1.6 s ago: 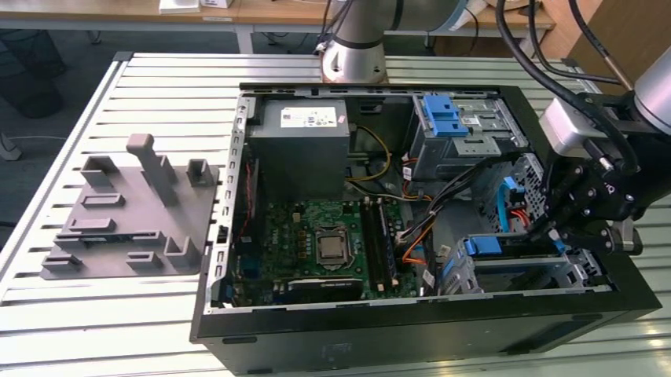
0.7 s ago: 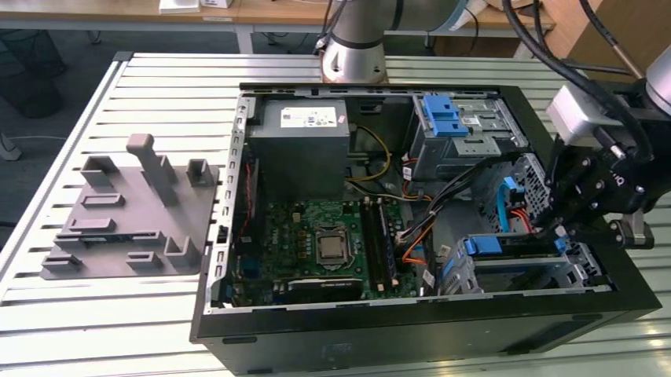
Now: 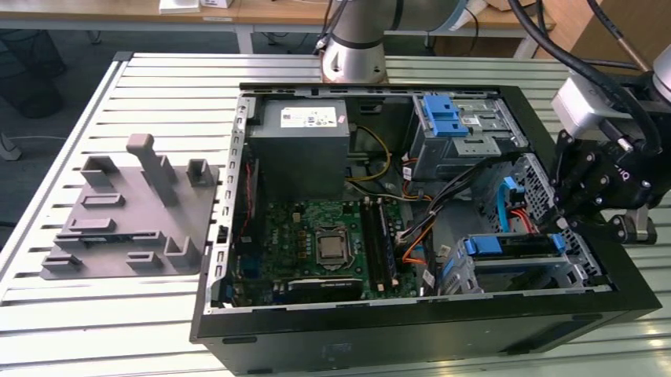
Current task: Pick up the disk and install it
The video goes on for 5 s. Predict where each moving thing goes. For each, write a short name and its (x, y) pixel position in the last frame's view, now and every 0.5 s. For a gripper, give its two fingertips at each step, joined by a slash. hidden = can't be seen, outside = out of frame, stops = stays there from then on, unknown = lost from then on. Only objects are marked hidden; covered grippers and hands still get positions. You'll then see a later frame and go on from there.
gripper: (548, 225)/(550, 229) (549, 226)/(550, 227) (549, 226)/(550, 227) (549, 226)/(549, 227) (546, 227)/(546, 227) (539, 227)/(540, 227) (540, 226)/(540, 227) (546, 219)/(547, 219) (541, 217)/(541, 218) (529, 217)/(529, 217) (533, 210)/(533, 210)

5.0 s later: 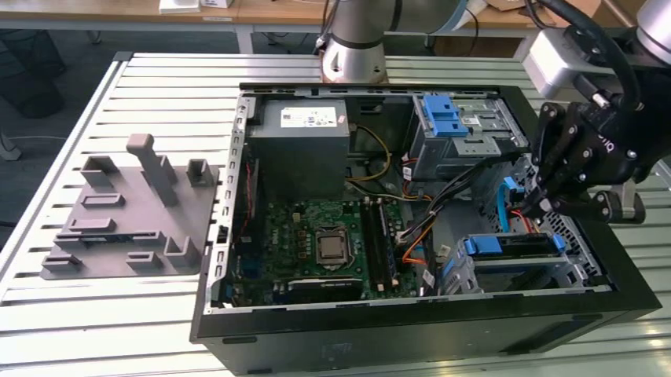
gripper: (533, 210)/(533, 210) (533, 207)/(533, 208) (530, 206)/(530, 206) (527, 197)/(527, 197) (527, 190)/(527, 191) (526, 190)/(527, 191) (525, 186)/(527, 192) (524, 186)/(526, 192) (521, 181)/(526, 193) (519, 184)/(524, 196) (517, 187)/(522, 199)

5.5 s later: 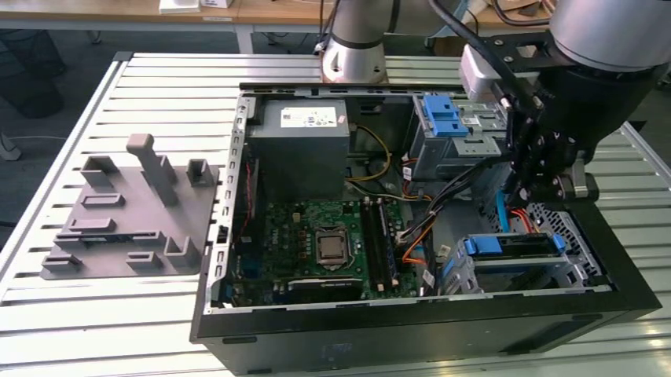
gripper: (515, 191)/(520, 202) (521, 195)/(523, 200) (522, 203)/(524, 207) (521, 212)/(523, 217) (519, 216)/(521, 221) (521, 218)/(523, 222) (519, 220)/(521, 225) (519, 229)/(521, 233) stops

